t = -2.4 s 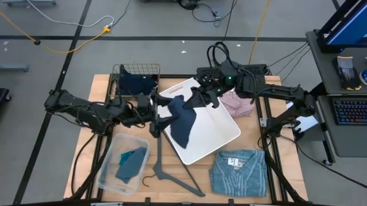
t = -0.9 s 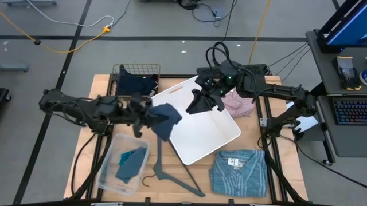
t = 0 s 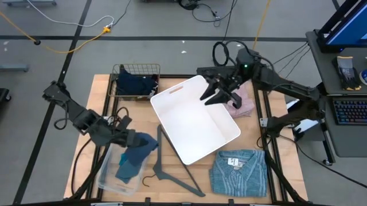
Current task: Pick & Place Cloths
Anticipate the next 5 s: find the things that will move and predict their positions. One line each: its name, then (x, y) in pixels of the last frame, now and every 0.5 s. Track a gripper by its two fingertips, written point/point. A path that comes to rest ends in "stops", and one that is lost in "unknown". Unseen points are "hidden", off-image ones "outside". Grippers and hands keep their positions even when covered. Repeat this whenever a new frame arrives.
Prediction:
dark blue sock: (140, 148) (129, 161) (127, 162) (128, 162) (129, 162) (130, 162) (131, 164) stops
robot's left gripper: (148, 143)/(148, 143) (135, 152)/(136, 152) (132, 159)/(132, 159) (131, 158)/(132, 158) (129, 155)/(130, 155) (128, 156)/(132, 156) (125, 156)/(133, 155) (143, 127)/(145, 128) (144, 115)/(146, 116) (143, 105)/(145, 107) (139, 93)/(142, 95)
robot's right gripper: (205, 104)/(201, 100) (215, 93)/(214, 88) (217, 91)/(216, 86) (217, 91)/(216, 86) (217, 92)/(216, 87) (217, 92)/(217, 87) (217, 92)/(217, 87) (219, 94)/(219, 90) (228, 79)/(230, 75) (238, 76)/(242, 74) (236, 76)/(241, 73)

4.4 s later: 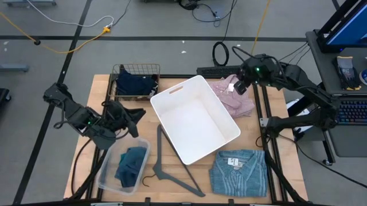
robot's left gripper: (144, 109)/(146, 111) (139, 95)/(141, 97) (147, 94)/(149, 97) (143, 92)/(144, 95) (141, 91)/(143, 93) (142, 89)/(143, 92) stops
robot's right gripper: (237, 77)/(240, 73) (237, 76)/(241, 73) (235, 81)/(241, 78) (235, 88)/(242, 85) (235, 89)/(242, 87) (233, 83)/(240, 81) (236, 85)/(243, 82) (232, 90)/(244, 86) (233, 91)/(246, 88) (235, 95)/(248, 95) (235, 96)/(242, 96)

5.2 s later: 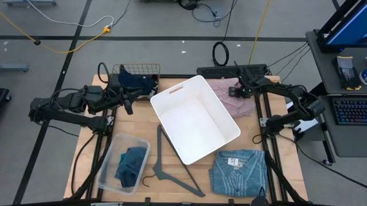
pink folded shirt: (232, 98) (233, 95) (239, 84) (243, 58) (236, 44) (229, 55) (240, 63) (233, 60) (218, 57) (206, 75) (199, 94)
robot's right gripper: (237, 96)/(240, 96) (239, 89)/(240, 89) (245, 75)/(245, 76) (251, 53)/(252, 54) (251, 38)/(251, 38) (254, 52)/(253, 51) (263, 56)/(263, 56) (258, 48)/(258, 47) (232, 39)/(232, 39) (217, 55)/(217, 55) (202, 83)/(202, 83)

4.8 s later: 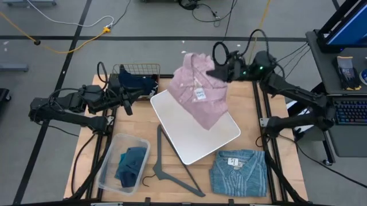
pink folded shirt: (200, 90) (198, 100) (188, 109) (187, 112) (186, 114) (187, 116) (187, 118) (188, 118) stops
robot's left gripper: (142, 88)/(144, 91) (143, 90)/(144, 92) (145, 93)/(145, 96) (145, 96)/(146, 99) (145, 96)/(146, 99) (146, 100)/(146, 103) stops
robot's right gripper: (207, 72)/(207, 72) (201, 88)/(201, 88) (190, 97)/(190, 97) (184, 105)/(185, 105) (185, 106)/(187, 106) (187, 109)/(188, 109) (186, 108)/(188, 109) (186, 103)/(191, 103) (191, 93)/(194, 92) (203, 104)/(203, 104) (227, 149)/(227, 149)

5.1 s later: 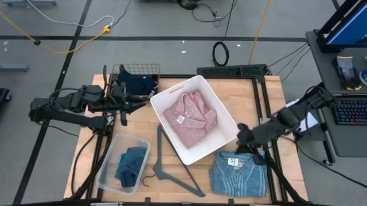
blue striped folded shirt: (239, 173) (239, 173) (239, 173) (239, 173) (239, 173) (239, 173) (239, 174) (239, 177) (233, 180) (239, 178) (240, 176)
robot's left gripper: (146, 100)/(146, 103) (146, 100)/(146, 103) (146, 103)/(147, 106) (144, 110)/(144, 114) (136, 111)/(136, 115) (135, 111)/(134, 114) (134, 110)/(134, 113) (134, 108)/(134, 111) (134, 108)/(134, 111) (134, 108)/(134, 111) (133, 105)/(133, 108)
robot's right gripper: (235, 153)/(235, 153) (253, 152)/(253, 151) (256, 150)/(256, 146) (256, 154)/(257, 143) (248, 159)/(250, 148) (247, 160)/(248, 149) (254, 162)/(257, 155) (252, 164)/(252, 164) (245, 172)/(245, 171) (247, 175)/(247, 175) (253, 178)/(253, 178)

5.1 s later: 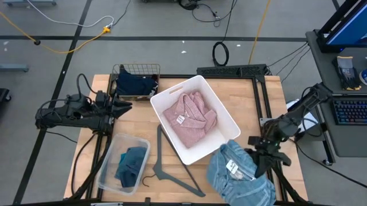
blue striped folded shirt: (240, 176) (233, 147) (236, 117) (240, 99) (246, 89) (247, 82) (231, 88) (217, 91) (220, 86) (223, 80) (227, 74)
robot's right gripper: (254, 177)/(253, 177) (257, 157)/(256, 156) (248, 125)/(247, 124) (254, 104)/(254, 103) (255, 76)/(255, 76) (255, 68)/(255, 67) (243, 68)/(243, 67) (222, 69)/(222, 68) (226, 69)/(226, 68) (237, 66)/(237, 65) (243, 61)/(244, 61)

